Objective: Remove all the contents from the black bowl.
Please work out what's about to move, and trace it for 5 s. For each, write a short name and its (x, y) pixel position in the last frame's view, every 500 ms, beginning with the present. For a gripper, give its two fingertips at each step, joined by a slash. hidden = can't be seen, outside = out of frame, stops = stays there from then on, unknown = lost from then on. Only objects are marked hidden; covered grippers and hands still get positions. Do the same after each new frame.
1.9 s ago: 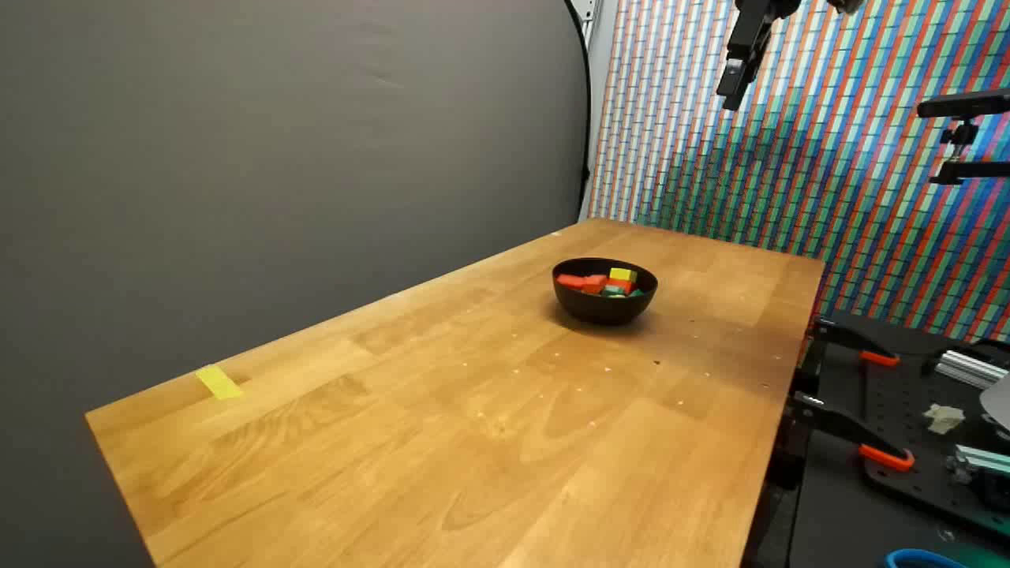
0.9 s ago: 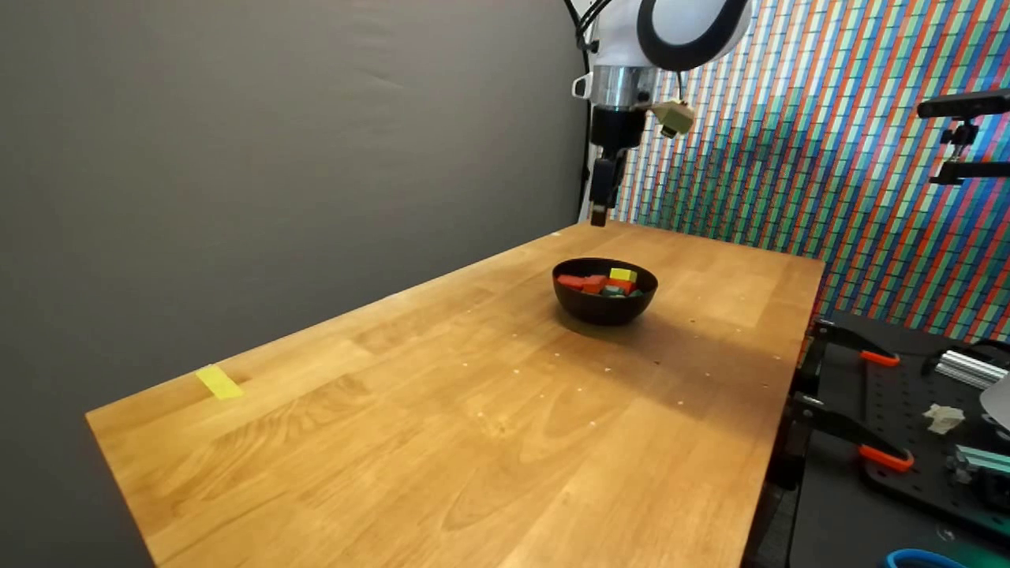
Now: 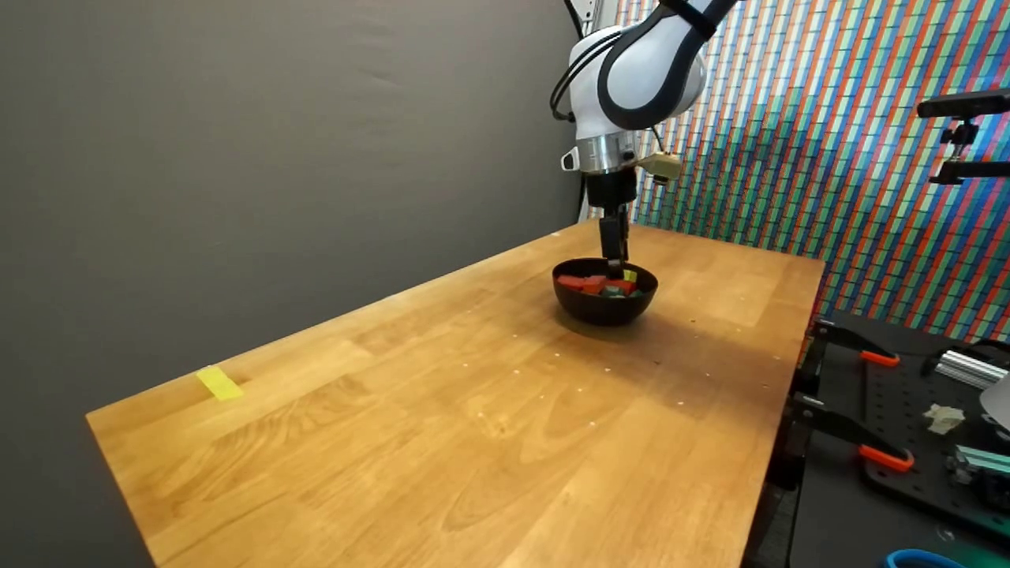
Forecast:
flat orange block: (590, 289) (590, 289) (590, 289) (587, 289) (581, 285) (551, 268) (533, 274) (528, 318) (522, 363) stops
gripper: (622, 261)/(617, 279) (611, 269)/(605, 282) (609, 277)/(600, 293) (603, 285)/(596, 304) (596, 283)/(591, 294) (563, 251)/(560, 263) (538, 274)/(539, 289) (532, 319)/(537, 341) (557, 255)/(551, 284) (606, 244)/(584, 257) (594, 270)/(566, 271)

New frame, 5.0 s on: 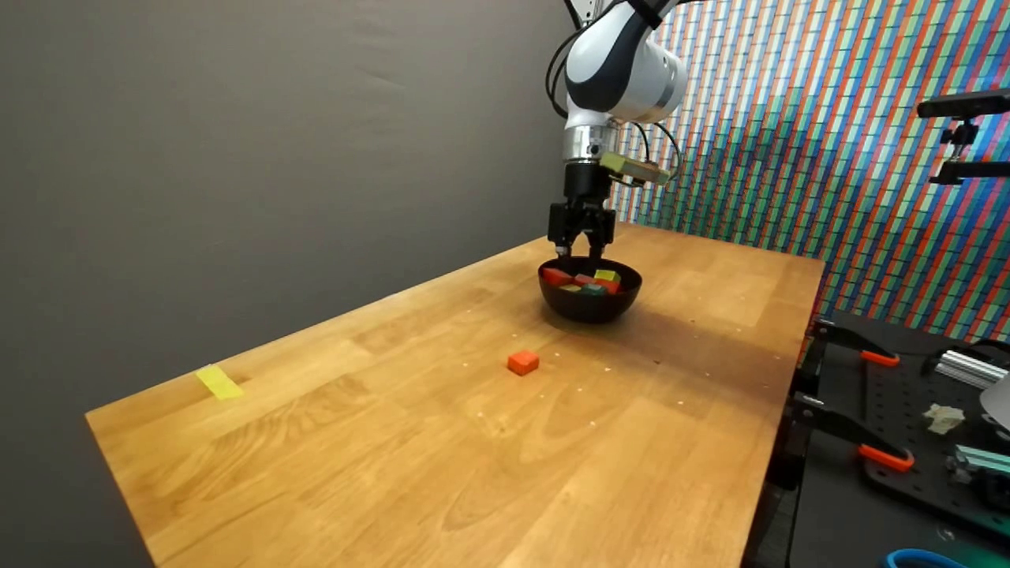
red triangular block: (557, 278) (558, 278) (561, 277) (563, 275) (563, 275) (563, 275) (563, 275) (564, 275) (567, 275) (569, 275) (584, 265)
gripper: (594, 270)/(566, 271) (572, 269)/(544, 274) (565, 269)/(543, 274) (569, 264)/(546, 268) (570, 252)/(547, 252) (580, 257)/(557, 256) (593, 269)/(570, 270) (594, 273)/(574, 273) (588, 270)/(562, 270) (577, 282)/(556, 283) (574, 280)/(558, 281)

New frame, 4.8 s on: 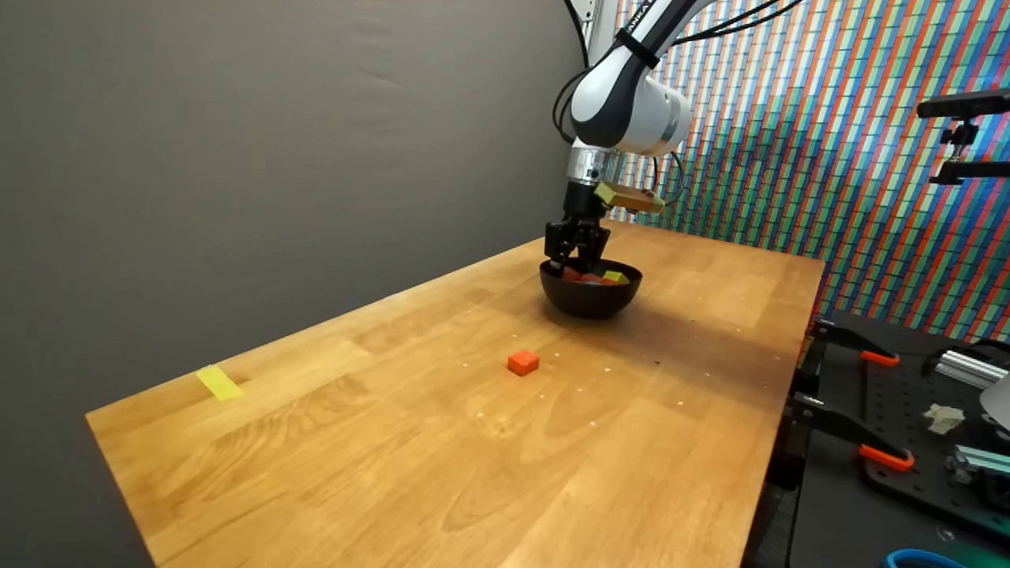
red triangular block: (571, 275) (603, 250) (636, 225) (653, 242) (661, 273) stops
gripper: (578, 282)/(557, 283) (568, 256)/(554, 256) (624, 209)/(608, 208) (670, 251)/(653, 252) (675, 248)/(645, 251) (611, 220)/(574, 223) (586, 262)/(563, 269) (600, 255)/(569, 268) (601, 252)/(571, 266) (591, 256)/(558, 267) (612, 232)/(578, 241)

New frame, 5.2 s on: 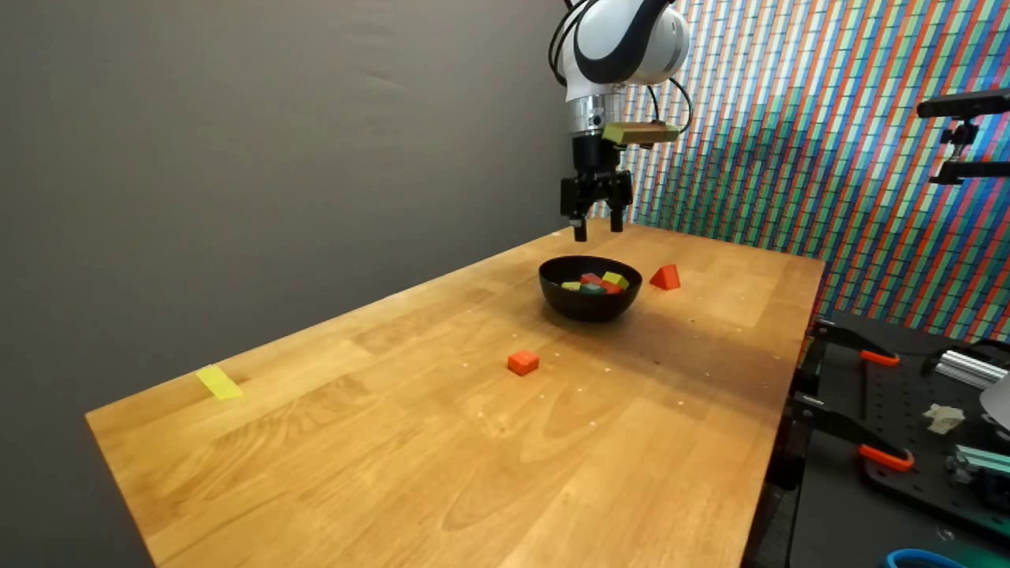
red cube: (592, 282) (592, 282) (592, 282) (590, 284) (586, 285) (580, 285) (575, 283) (573, 262) (533, 230) (479, 270) (426, 302)
yellow block: (615, 281) (615, 281) (615, 281) (615, 283) (608, 284) (598, 284) (594, 284) (585, 287) stops
gripper: (616, 233)/(583, 242) (598, 244)/(568, 249) (605, 268)/(572, 275) (603, 280)/(572, 287) (596, 284)/(571, 289) (582, 284)/(568, 287) (576, 281)/(563, 282) (577, 256)/(565, 257) (536, 221)/(524, 221) (479, 259)/(467, 262) (471, 260)/(445, 267)

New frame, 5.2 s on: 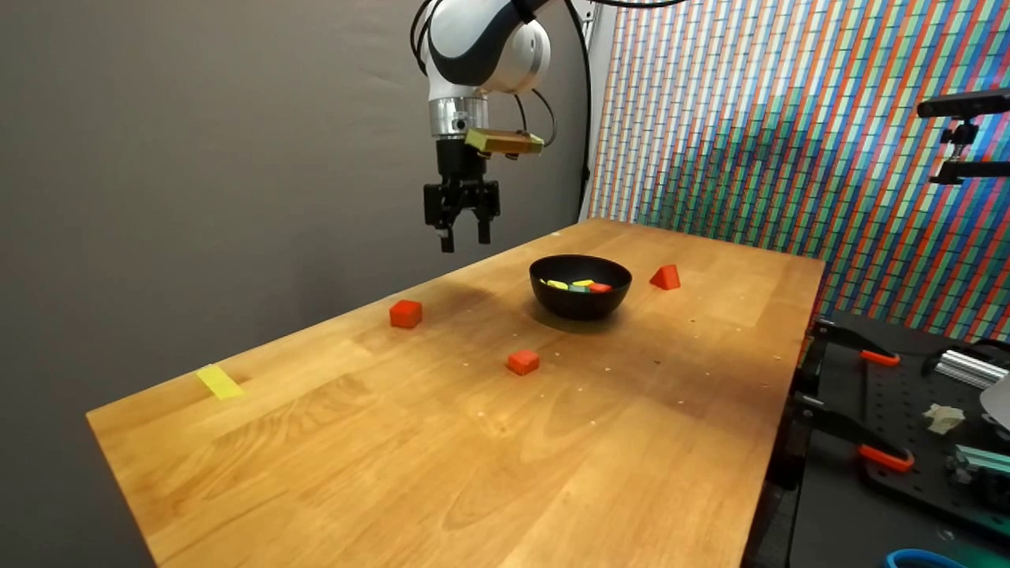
gripper: (485, 244)/(452, 252) (540, 229)/(512, 240) (560, 222)/(545, 232) (568, 235)/(549, 245) (566, 271)/(545, 286) (555, 289)/(532, 306) (565, 273)/(536, 290) (587, 262)/(558, 279) (590, 266)/(564, 285) (601, 276)/(574, 295) (582, 305)/(553, 318)

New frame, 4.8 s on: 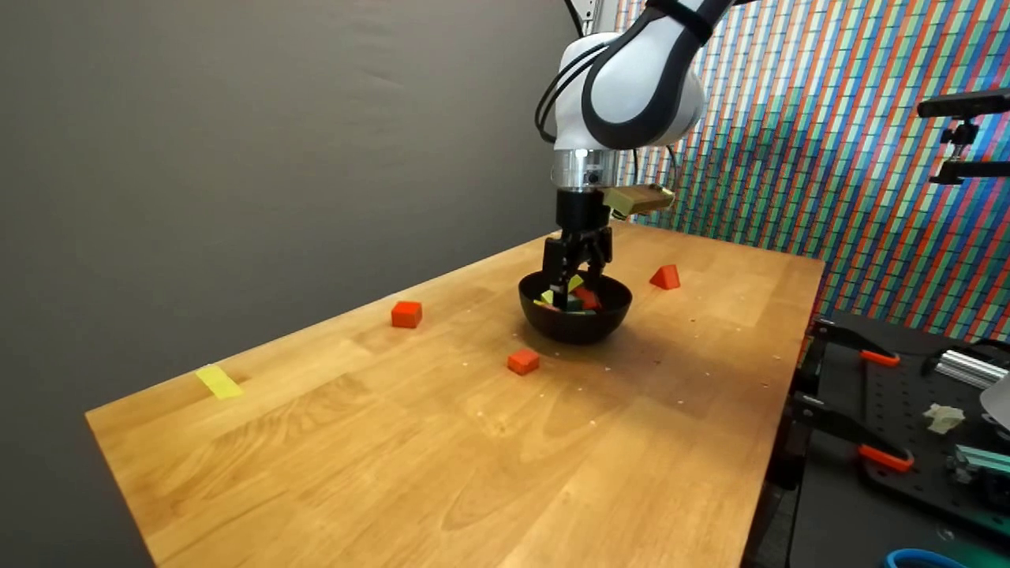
yellow block: (573, 284) (565, 287) (561, 291) (563, 296) (567, 297) (592, 280) (611, 246) (617, 209) (586, 227) (570, 257) (578, 260)
gripper: (590, 294)/(562, 309) (567, 309)/(537, 320) (567, 313)/(540, 328) (576, 324)/(563, 337) (578, 322)/(565, 334) (589, 285)/(577, 295) (612, 248)/(595, 253) (621, 210)/(602, 212) (592, 229)/(574, 231) (578, 244)/(553, 246) (569, 228)/(534, 233)

